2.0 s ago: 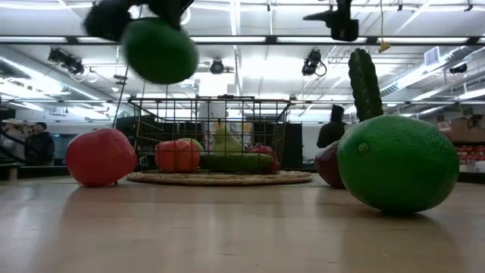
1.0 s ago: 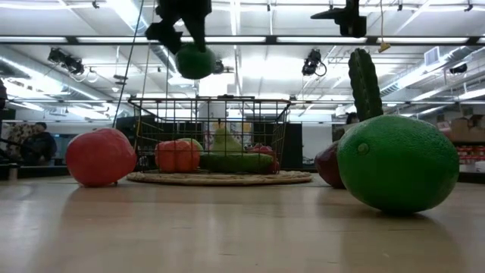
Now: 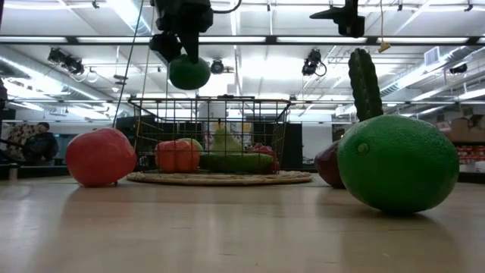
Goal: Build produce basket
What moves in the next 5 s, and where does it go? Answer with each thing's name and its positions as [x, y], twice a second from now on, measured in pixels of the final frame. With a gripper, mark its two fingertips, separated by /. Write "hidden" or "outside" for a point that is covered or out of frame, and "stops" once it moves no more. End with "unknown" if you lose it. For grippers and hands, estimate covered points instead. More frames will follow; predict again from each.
dark green lime: [189, 72] [199, 71] [208, 69] [208, 70] [206, 70] [208, 69] [210, 67] [214, 64] [226, 57] [230, 60] [236, 94]
robot's left gripper: [181, 74]/[195, 63] [184, 75]/[192, 67] [202, 70]/[212, 63] [201, 70]/[215, 62] [198, 70]/[216, 60] [192, 72]/[209, 61] [192, 72]/[210, 61] [202, 68]/[222, 53] [215, 62]/[236, 45] [219, 60]/[240, 42] [225, 58]/[245, 36]

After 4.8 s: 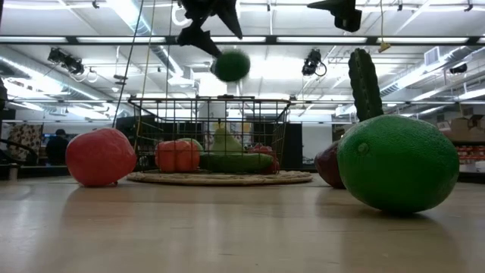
dark green lime: [232, 66] [243, 137] stops
robot's left gripper: [222, 59]/[242, 38] [225, 58]/[246, 37] [229, 54]/[250, 30] outside outside outside outside outside outside outside outside
robot's right gripper: outside/[309, 6] outside/[308, 9] outside/[318, 29] outside/[335, 33] outside/[375, 12] outside/[448, 7] outside outside outside outside outside

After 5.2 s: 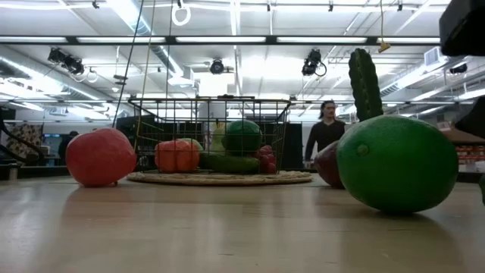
green lime: [483, 190] hidden hidden [333, 0] [312, 38] [286, 86] [265, 126] [266, 137] [267, 141] stops
robot's right gripper: outside outside outside outside/[346, 16] [270, 20]/[275, 39] [249, 47]/[257, 71] [252, 38]/[260, 76] [310, 50]/[313, 93] [360, 67]/[364, 101] [360, 51]/[366, 90] [357, 25]/[360, 74]

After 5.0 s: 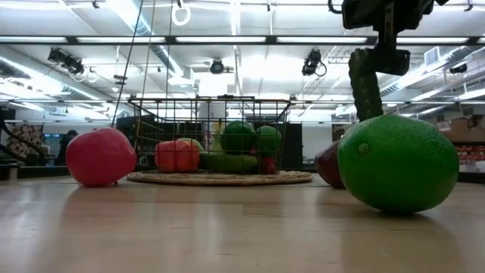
robot's left gripper: outside outside outside outside outside outside outside [116, 35]/[119, 22] [186, 43]/[194, 35] [184, 75]/[200, 60] [128, 51]/[136, 23]
robot's right gripper: [357, 25]/[360, 74] [372, 13]/[370, 68] [383, 5]/[376, 65] [358, 17]/[372, 70] [350, 22]/[372, 71] [348, 23]/[370, 72] [346, 28]/[362, 75] [339, 35]/[355, 79] [334, 27]/[347, 73] [334, 23]/[346, 70] [334, 25]/[344, 70]

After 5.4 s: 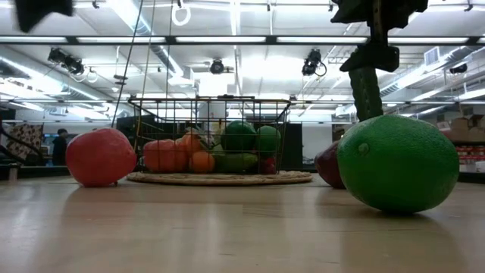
yellow lemon: hidden hidden hidden hidden hidden [127, 11] [192, 62] [204, 124] stops
robot's left gripper: [23, 31]/outside outside outside outside outside [158, 35]/[166, 9] [189, 68]/[204, 54] [158, 78]/[171, 62] [111, 74]/[123, 61] [98, 103]/[127, 97] [86, 131]/[119, 129]

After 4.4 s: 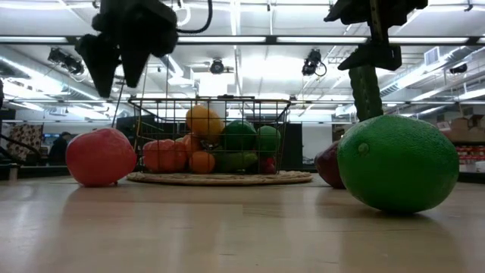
red pomegranate: [101, 157] [101, 157] [104, 157] [110, 158] [116, 153] [139, 123] [216, 37] [217, 49] [218, 61] [252, 129] [251, 130]
robot's left gripper: [104, 97]/[131, 88] [91, 125]/[124, 122] [93, 139]/[127, 138] [102, 152]/[137, 151] [105, 154]/[138, 152] [126, 128]/[160, 117] [217, 38]/[245, 7] [215, 54]/[238, 37] [209, 59]/[231, 45] [203, 67]/[228, 51] [209, 27]/[235, 0]
robot's right gripper: [327, 25]/[340, 69] [330, 21]/[342, 68] [330, 21]/[343, 68] [329, 20]/[343, 67] [329, 20]/[343, 67] [329, 20]/[342, 67] [329, 20]/[342, 67] [329, 19]/[343, 67] [331, 17]/[345, 65] [332, 18]/[345, 66] [347, 73]/[365, 104]

